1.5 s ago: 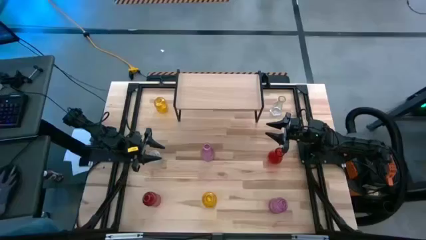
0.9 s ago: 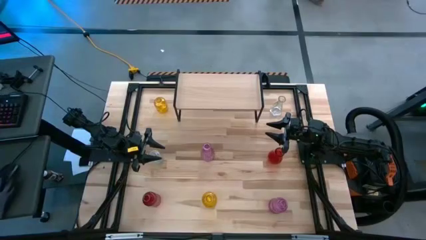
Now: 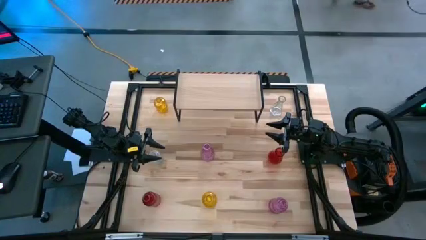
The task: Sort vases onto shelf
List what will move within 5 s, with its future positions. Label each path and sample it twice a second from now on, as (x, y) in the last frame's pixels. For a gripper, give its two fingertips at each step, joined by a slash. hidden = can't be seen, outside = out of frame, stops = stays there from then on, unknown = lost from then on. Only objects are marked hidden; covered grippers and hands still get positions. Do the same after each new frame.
robot's left gripper: (164, 150)/(161, 159) (164, 150)/(161, 159) (165, 149)/(162, 158) (164, 142)/(163, 151) (156, 120)/(158, 129) (155, 108)/(160, 116) (160, 109)/(165, 115) (155, 99)/(160, 105) (158, 100)/(164, 106) stops

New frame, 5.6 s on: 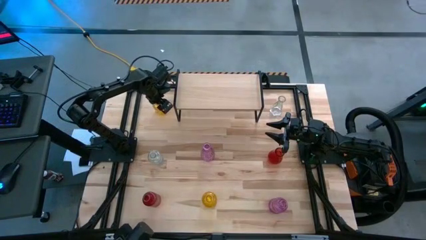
yellow glass vase: (160, 107) (161, 106) (162, 106) (159, 104) (157, 99) (157, 91) (159, 83) (172, 75) (179, 76) (185, 78) (188, 79)
robot's left gripper: (159, 103)/(165, 108) (162, 102)/(164, 105) (162, 103)/(162, 104) (159, 102)/(159, 102) (152, 99)/(153, 100) (151, 88)/(152, 88) (156, 78)/(157, 79) (170, 71)/(171, 72) (183, 73)/(184, 74) (185, 76)/(185, 76) (187, 76)/(187, 76)

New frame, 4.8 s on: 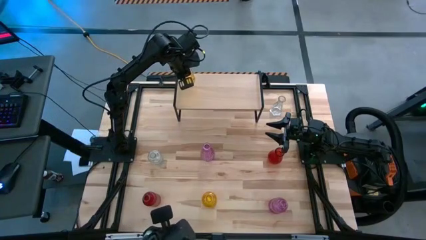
robot's left gripper: (187, 75)/(187, 75) (187, 77)/(187, 77) (187, 76)/(187, 77) (187, 75)/(188, 78) (186, 74)/(187, 77) (186, 73)/(187, 76) (195, 89)/(195, 92) (199, 121)/(199, 125) (192, 147)/(192, 151) (200, 158)/(200, 162) (207, 148)/(206, 151)

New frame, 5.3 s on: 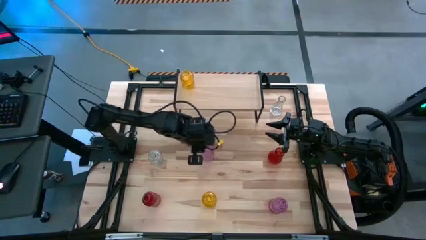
pink glass vase: (208, 153) (208, 153) (208, 153) (208, 153) (210, 157) (209, 156) (208, 143) (207, 124) (206, 105) (209, 81) (209, 78)
robot's left gripper: (207, 144)/(206, 148) (208, 147)/(208, 150) (206, 148)/(206, 151) (207, 149)/(207, 152) (208, 149)/(207, 149) (206, 144)/(206, 144) (204, 134)/(204, 134) (203, 115)/(203, 116) (203, 90)/(203, 90) (205, 71)/(205, 72) (204, 71)/(204, 71)

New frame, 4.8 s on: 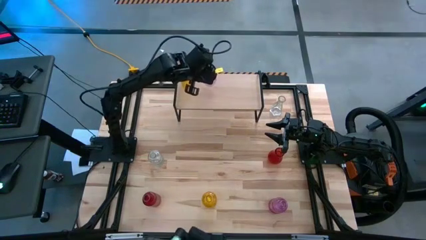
robot's left gripper: (205, 70)/(204, 70) (204, 73)/(204, 73) (204, 72)/(203, 72) (205, 72)/(204, 73) (206, 70)/(205, 72) (204, 69)/(203, 71) (202, 78)/(202, 80) (204, 95)/(204, 97) (207, 107)/(206, 110) (210, 116)/(209, 118) (207, 117)/(207, 120)
robot's right gripper: (265, 133)/(266, 125) (265, 133)/(266, 125) (265, 133)/(266, 125) (265, 133)/(266, 125) (265, 133)/(266, 125) (265, 133)/(266, 125) (265, 133)/(266, 125) (265, 133)/(266, 125) (265, 133)/(266, 125) (270, 122)/(269, 118) (285, 117)/(281, 113)

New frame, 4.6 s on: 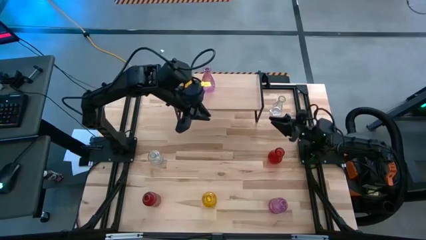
red glass vase: (276, 156) (276, 156) (276, 156) (276, 156) (276, 156) (276, 156) (276, 156) (276, 156) (276, 156) (274, 155) (267, 145)
robot's left gripper: (210, 117)/(209, 119) (207, 116)/(206, 119) (207, 112)/(206, 115) (202, 114)/(202, 117) (203, 113)/(202, 116) stops
robot's right gripper: (271, 121)/(269, 118) (285, 118)/(282, 113) (282, 127)/(285, 125) (280, 146)/(286, 143) (275, 155)/(281, 151) (272, 157)/(279, 153) (272, 157)/(279, 152) (272, 158)/(278, 152) (274, 156)/(277, 154) (278, 154)/(278, 154) (273, 146)/(273, 146)

